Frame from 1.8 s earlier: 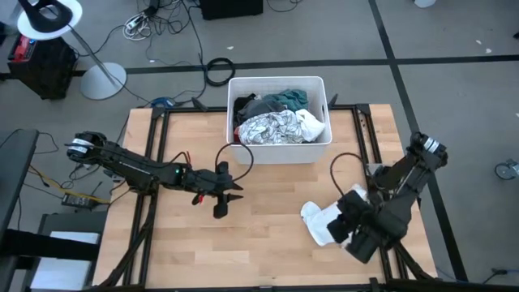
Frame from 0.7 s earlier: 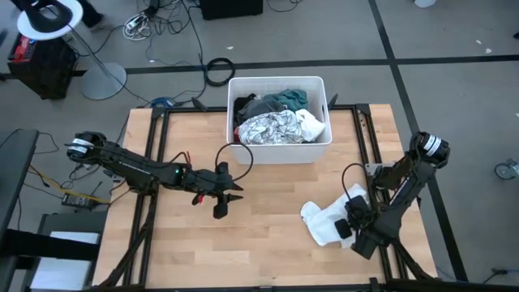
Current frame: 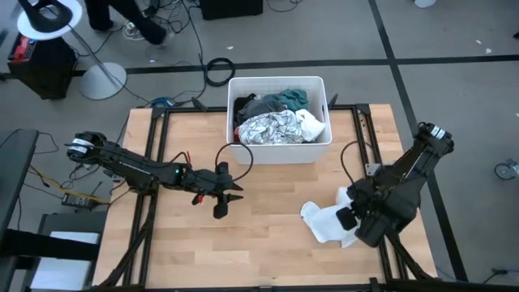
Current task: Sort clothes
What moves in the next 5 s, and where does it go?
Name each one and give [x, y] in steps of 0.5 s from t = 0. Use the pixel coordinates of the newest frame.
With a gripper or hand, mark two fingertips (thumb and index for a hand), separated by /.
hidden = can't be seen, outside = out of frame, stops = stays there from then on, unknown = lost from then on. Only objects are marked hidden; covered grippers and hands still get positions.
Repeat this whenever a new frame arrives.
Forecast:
white cloth: [337, 217] [313, 188] [292, 158] [274, 128] [278, 105] [284, 110] [288, 111] [287, 110] [289, 111] stops
robot's right gripper: [356, 205]/[356, 204] [329, 175]/[329, 175] [296, 148]/[296, 148] [284, 109]/[284, 109] [294, 88]/[294, 88] [291, 108]/[291, 108] [292, 122]/[292, 122] [289, 116]/[294, 113] [308, 117]/[314, 114] [317, 141]/[323, 137] [326, 169]/[332, 165]

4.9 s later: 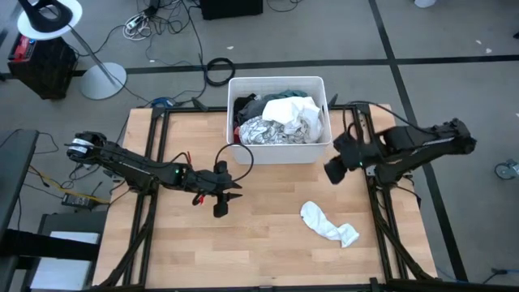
white sock: [328, 225] [328, 225] [328, 225] [328, 225] [328, 225] [329, 221] [319, 187] [309, 153] [302, 121] [290, 119] [295, 122]
small white ball: hidden hidden hidden hidden [91, 239] [182, 208] [192, 203] [202, 197] stops
human hand: outside outside outside outside [86, 230]/[96, 228] [176, 200]/[187, 204] outside outside outside outside outside
robot's right gripper: [325, 166]/[330, 161] [331, 191]/[336, 186] [336, 215]/[341, 210] [337, 230]/[342, 224] [339, 232]/[341, 229] [339, 225]/[339, 225] [334, 199]/[334, 199] [315, 151]/[315, 150] [311, 113]/[311, 113] [296, 117]/[296, 117] [290, 124]/[291, 123]

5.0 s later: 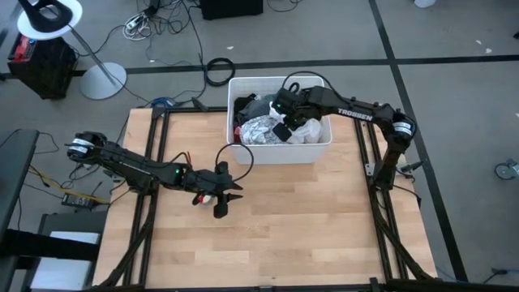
robot's left gripper: [243, 189]/[243, 196] [243, 189]/[243, 196] [243, 189]/[243, 196] [243, 189]/[243, 196] [243, 189]/[243, 196] [243, 189]/[243, 196] [243, 189]/[243, 196] [239, 188]/[240, 195] [233, 188]/[233, 194] [221, 174]/[222, 181] [215, 170]/[216, 176]
robot's right gripper: [290, 124]/[291, 123] [288, 122]/[293, 118] [295, 118]/[301, 112] [298, 131]/[303, 124] [305, 149]/[306, 147] [310, 175]/[310, 174] [302, 203]/[302, 203] [298, 202]/[298, 201] [299, 201]/[299, 201] [309, 194]/[309, 194] [311, 194]/[310, 194]

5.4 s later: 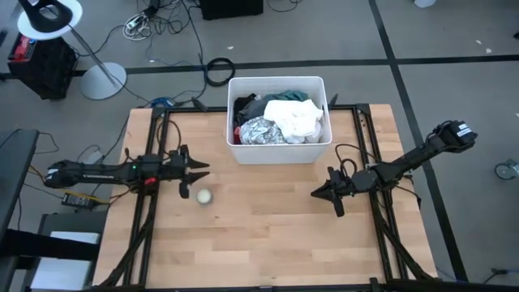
robot's right gripper: [311, 195]/[311, 194] [311, 189]/[311, 188] [314, 177]/[314, 176] stops

